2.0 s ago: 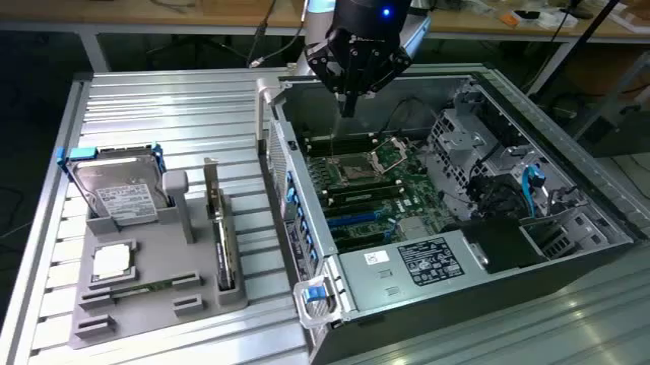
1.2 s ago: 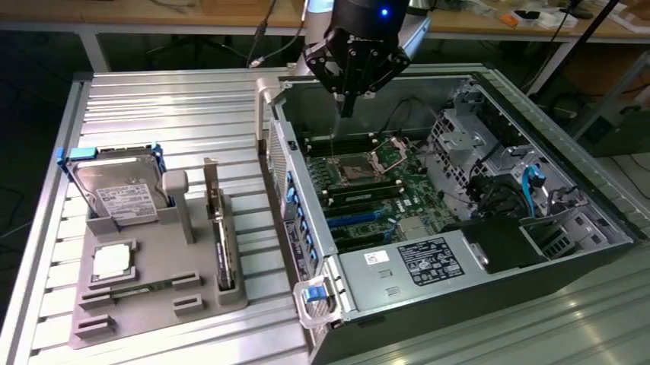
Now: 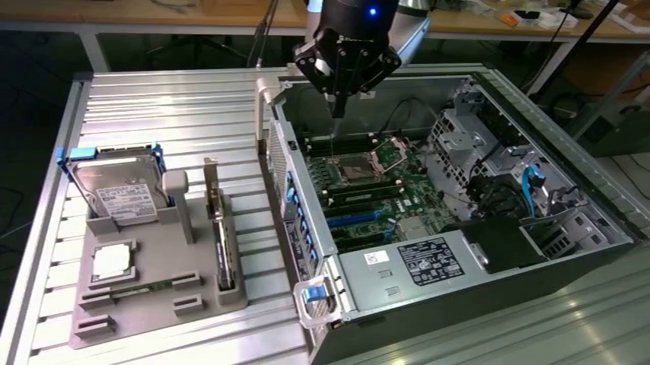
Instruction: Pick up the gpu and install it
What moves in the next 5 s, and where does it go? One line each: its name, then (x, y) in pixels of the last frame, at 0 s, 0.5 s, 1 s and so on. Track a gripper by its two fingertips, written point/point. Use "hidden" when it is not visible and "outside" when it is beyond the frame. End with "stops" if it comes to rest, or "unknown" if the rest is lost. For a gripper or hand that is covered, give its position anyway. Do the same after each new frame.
gripper: (336, 112)/(336, 112) (333, 112)/(332, 112) (330, 112)/(330, 112) (328, 113)/(327, 113) (325, 113)/(325, 113) (323, 113)/(322, 113) (320, 113)/(320, 113) (318, 113)/(318, 113) (316, 113)/(315, 113) (313, 114)/(312, 114) (310, 114)/(310, 114)

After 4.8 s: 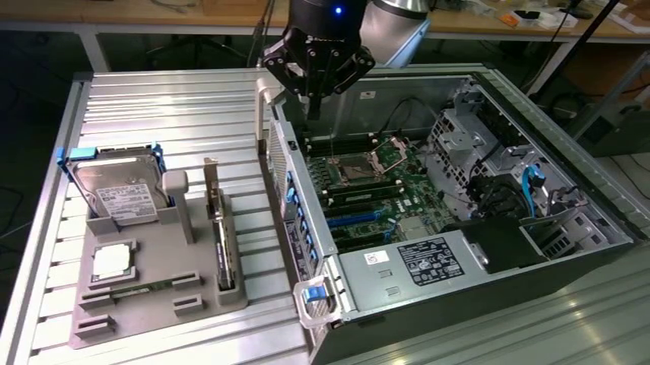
gripper: (311, 114)/(311, 114) (308, 114)/(308, 114) (306, 114)/(306, 114) (304, 114)/(304, 114) (302, 114)/(301, 114) (299, 115)/(298, 115) (296, 115)/(296, 115) (293, 115)/(293, 115) (290, 115)/(290, 115) (286, 116)/(286, 116) (283, 116)/(283, 116)

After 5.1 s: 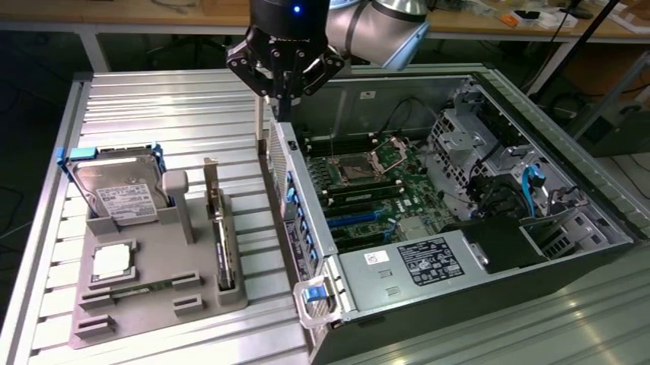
gripper: (282, 116)/(282, 116) (279, 116)/(279, 116) (276, 116)/(275, 116) (272, 117)/(272, 117) (268, 117)/(268, 117) (264, 117)/(263, 117) (260, 117)/(259, 117) (254, 118)/(253, 118) (248, 118)/(247, 118) (243, 119)/(243, 119) (239, 119)/(238, 119)

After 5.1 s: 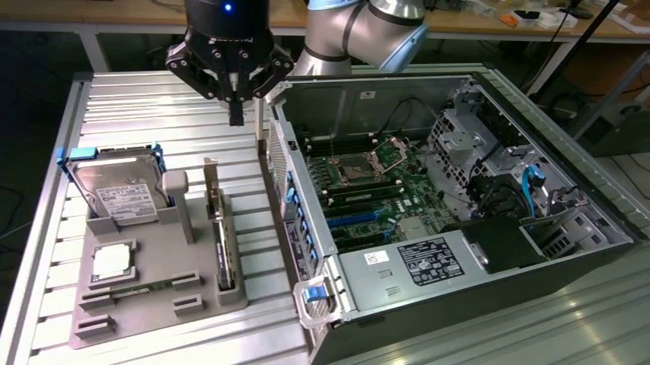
gripper: (238, 119)/(237, 119) (233, 119)/(233, 119) (230, 120)/(229, 120) (229, 120)/(229, 120) (229, 120)/(229, 120) (230, 120)/(229, 120) (239, 119)/(219, 120) (249, 117)/(208, 119) (253, 117)/(204, 118) (255, 126)/(205, 128) (255, 128)/(205, 129)

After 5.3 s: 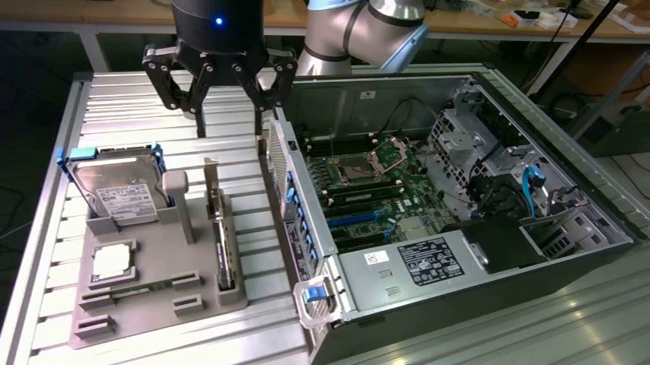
gripper: (255, 129)/(205, 131) (257, 133)/(206, 135) (258, 138)/(207, 140) (259, 143)/(208, 145) (261, 147)/(208, 150) (262, 153)/(210, 156) (264, 158)/(210, 161) (265, 163)/(211, 167) (267, 169)/(212, 172) (268, 174)/(213, 178) (270, 181)/(214, 185)

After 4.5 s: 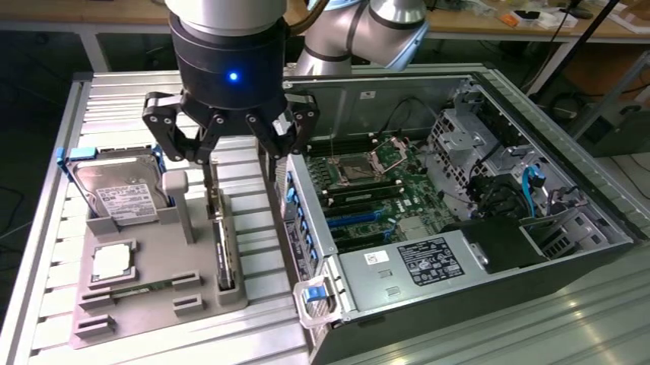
gripper: (268, 174)/(213, 178) (270, 181)/(214, 185) (271, 184)/(215, 188) (271, 184)/(214, 188) (268, 186)/(211, 191) (265, 189)/(209, 193) (265, 189)/(209, 194) (265, 190)/(209, 195) (265, 192)/(209, 197) stops

